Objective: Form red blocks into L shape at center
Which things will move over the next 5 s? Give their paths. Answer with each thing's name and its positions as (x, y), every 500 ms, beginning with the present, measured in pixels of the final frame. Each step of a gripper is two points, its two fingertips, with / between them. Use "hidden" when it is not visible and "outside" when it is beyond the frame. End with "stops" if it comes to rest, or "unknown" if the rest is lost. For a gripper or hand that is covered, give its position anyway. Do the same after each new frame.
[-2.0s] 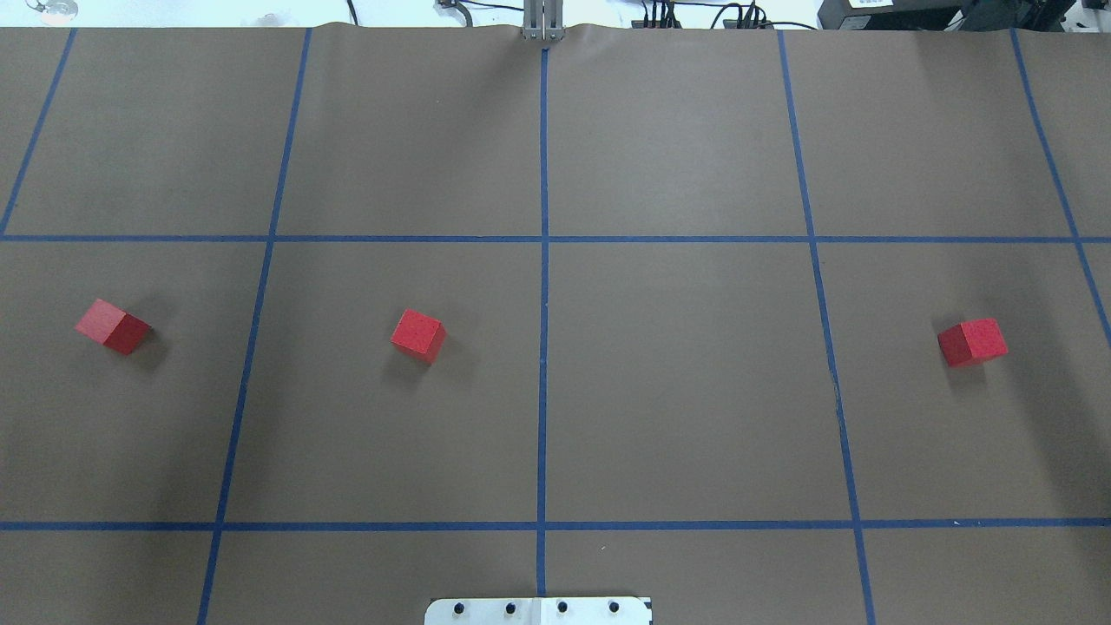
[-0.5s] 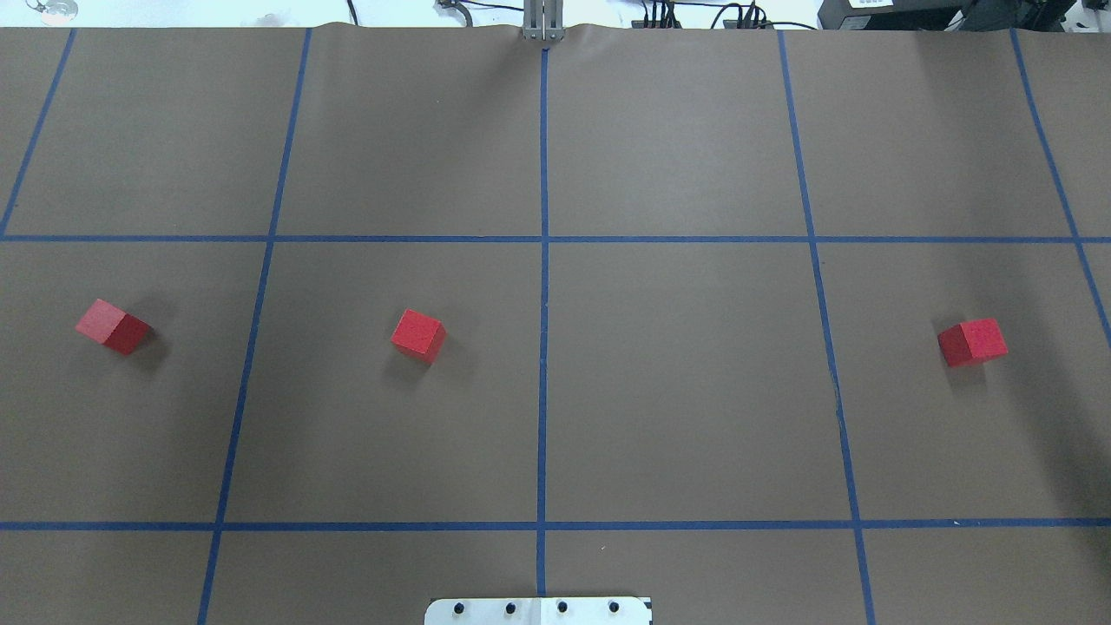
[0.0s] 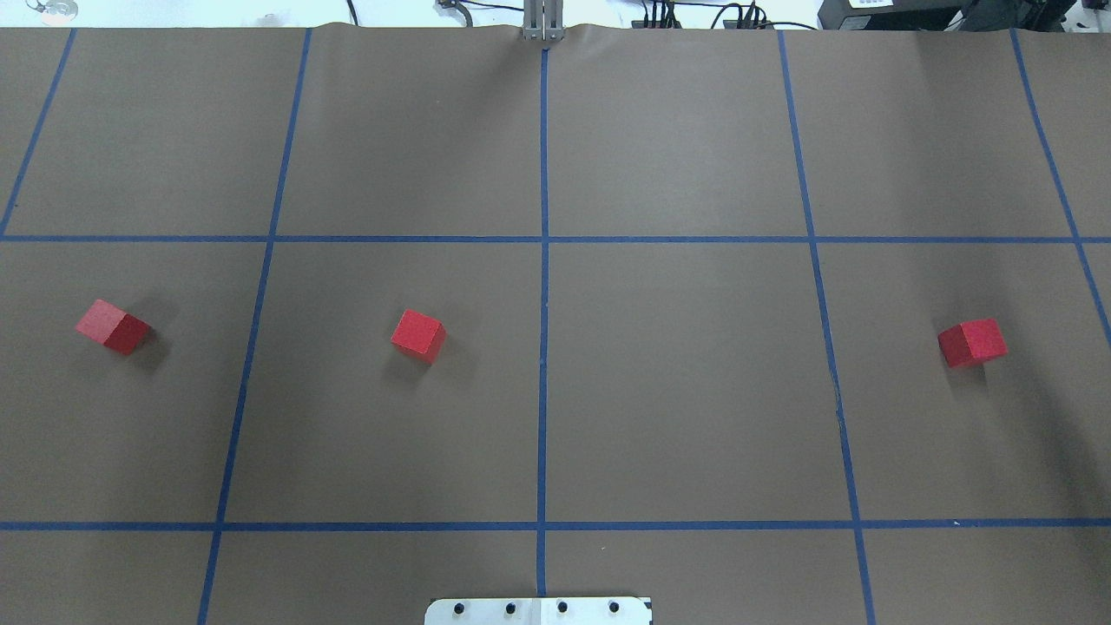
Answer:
red cube: (972, 342) (972, 342) (972, 342) (972, 342) (972, 342) (972, 342) (972, 342) (969, 339) (859, 278) (752, 291) (647, 317)
robot's right gripper: outside (1009, 237)/(1072, 231) (957, 294)/(1018, 285) (970, 327)/(1030, 317) (959, 336)/(1018, 325) (945, 340)/(1003, 328) (938, 341)/(995, 330) (937, 338)/(971, 331) (837, 272)/(874, 266) (657, 263)/(698, 263) (529, 286)/(569, 290)

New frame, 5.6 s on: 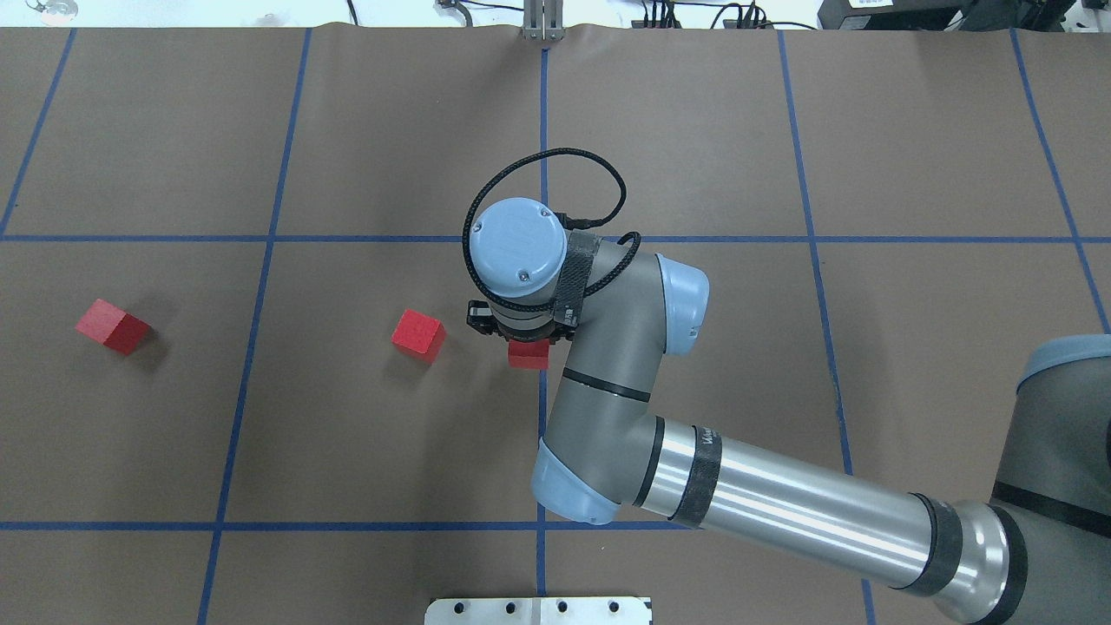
red cube: (530, 345) (533, 356) (536, 366) stops
robot's left gripper: outside outside outside outside outside outside (100, 145)/(154, 167) (286, 221)/(341, 244) (342, 258)/(399, 276) (371, 286)/(428, 304) (387, 319)/(444, 339)
robot's right gripper: (506, 334)/(546, 337) (511, 352)/(549, 355) (513, 360)/(551, 362) (513, 362)/(553, 363) (494, 342)/(561, 345) (549, 216)/(622, 222) (712, 108)/(785, 107) (869, 105)/(937, 94) (914, 117)/(981, 103) stops

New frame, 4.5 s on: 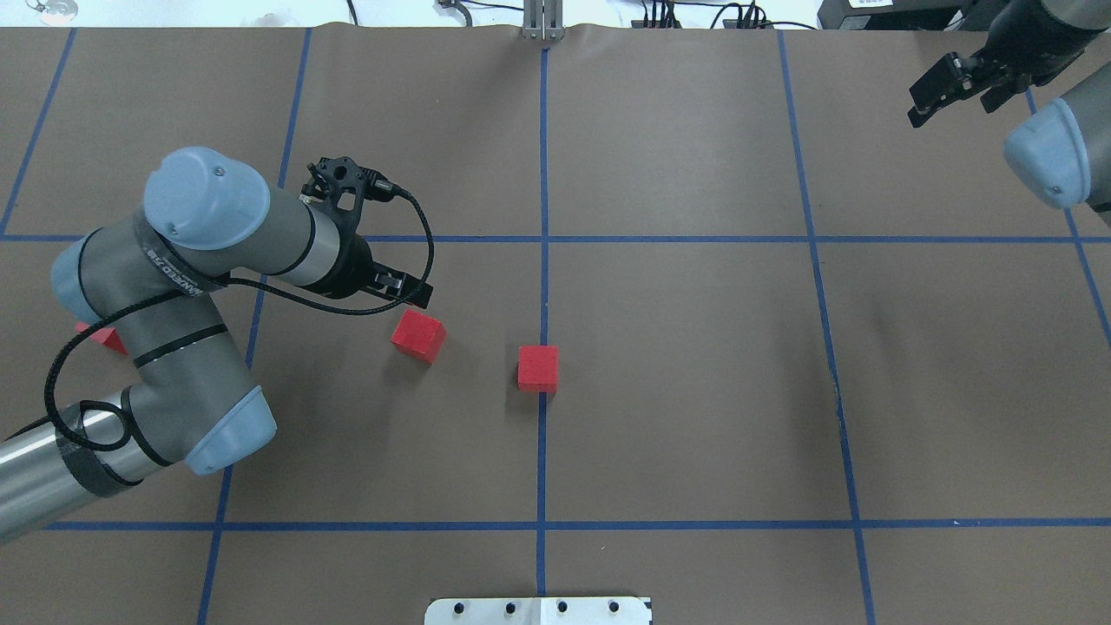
red cube: (418, 335) (418, 335) (418, 335) (418, 335) (418, 335) (418, 335) (418, 335) (418, 335) (426, 335) (446, 326) (480, 312)
robot's left gripper: (369, 283)/(426, 301) (387, 319)/(444, 338) (384, 323)/(443, 342) (387, 324)/(446, 343) (399, 322)/(456, 340) (398, 326)/(451, 343) (399, 328)/(448, 344) (401, 331)/(445, 345) (412, 334)/(447, 345) (429, 325)/(471, 329) (476, 310)/(519, 310)

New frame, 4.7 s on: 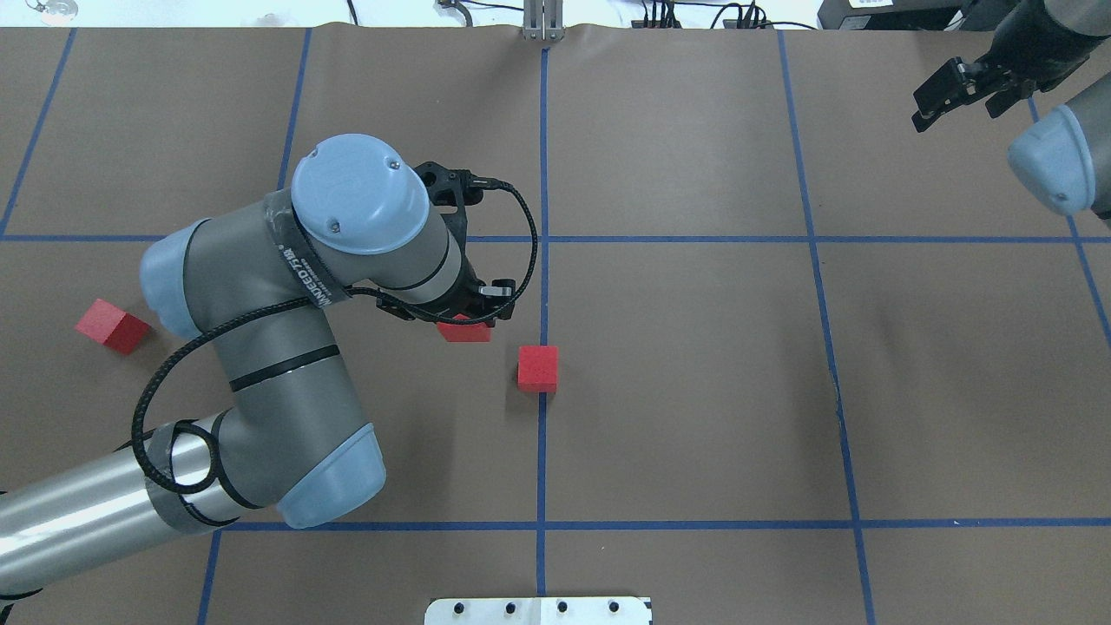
red cube: (464, 318) (496, 307) (522, 300) (537, 303) (539, 311) (538, 314) (538, 318) (538, 321) (538, 324) stops
robot's left gripper: (449, 319)/(492, 319) (494, 305)/(535, 303) (505, 301)/(546, 300) (518, 306)/(558, 305) (522, 312)/(561, 315) (522, 315)/(560, 317) (523, 318)/(561, 321) (523, 322)/(560, 324) (523, 325)/(561, 327) stops

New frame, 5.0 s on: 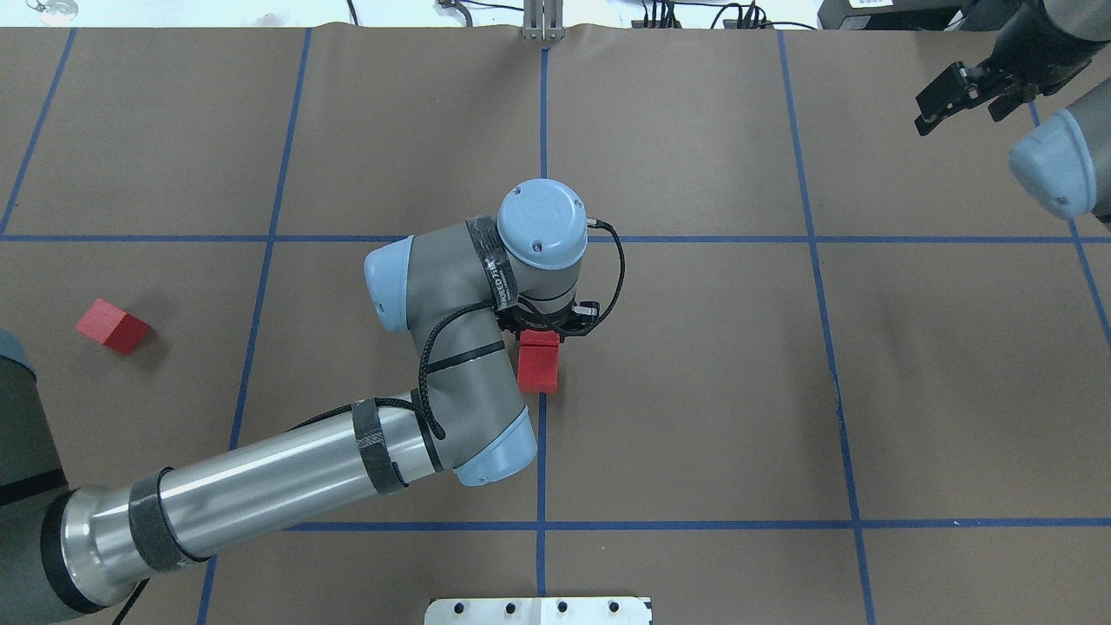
robot's left gripper: (524, 333)/(561, 336) (524, 334)/(561, 337) (523, 335)/(560, 338) (523, 336)/(560, 338) (523, 338)/(560, 340) (524, 339)/(561, 342) (523, 339)/(563, 343) (512, 337)/(574, 342) (518, 317)/(583, 322) (466, 281)/(536, 286) (305, 251)/(371, 275)

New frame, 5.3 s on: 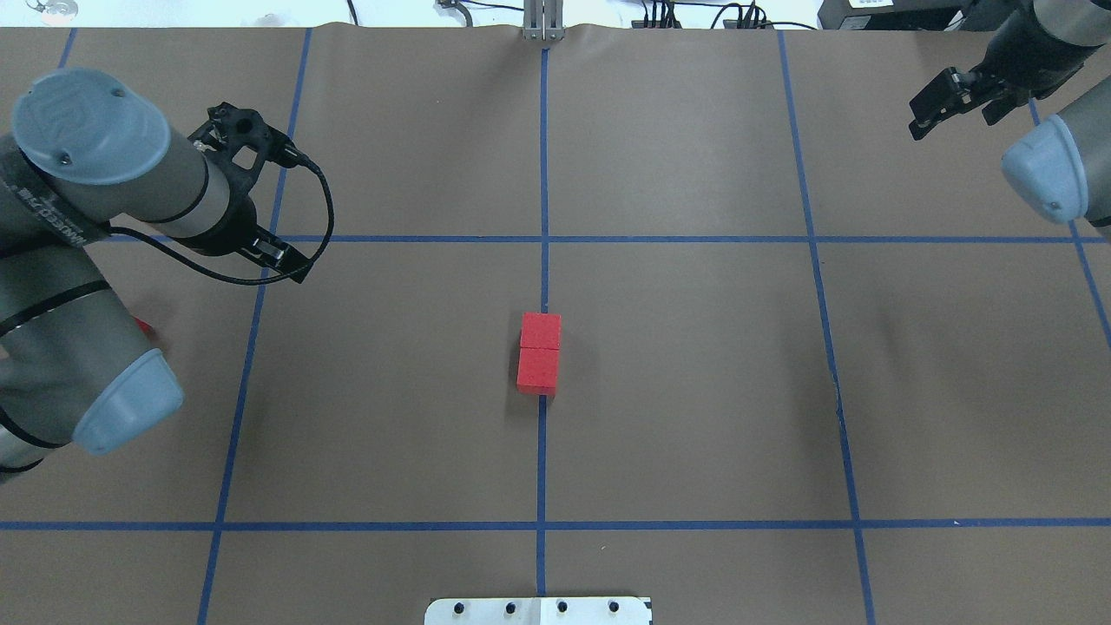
red cube: (113, 326) (113, 326) (113, 326) (113, 326) (113, 326) (113, 326) (114, 326) (116, 326) (119, 328) (152, 296) (205, 235)
robot's left gripper: (238, 238)/(300, 272) (176, 254)/(232, 293) (87, 286)/(139, 319) (72, 292)/(126, 315) (76, 295)/(131, 314) (91, 301)/(143, 325) (101, 315)/(151, 340) (97, 319)/(147, 343) (109, 324)/(143, 341) (142, 298)/(168, 318) (206, 220)/(223, 252)

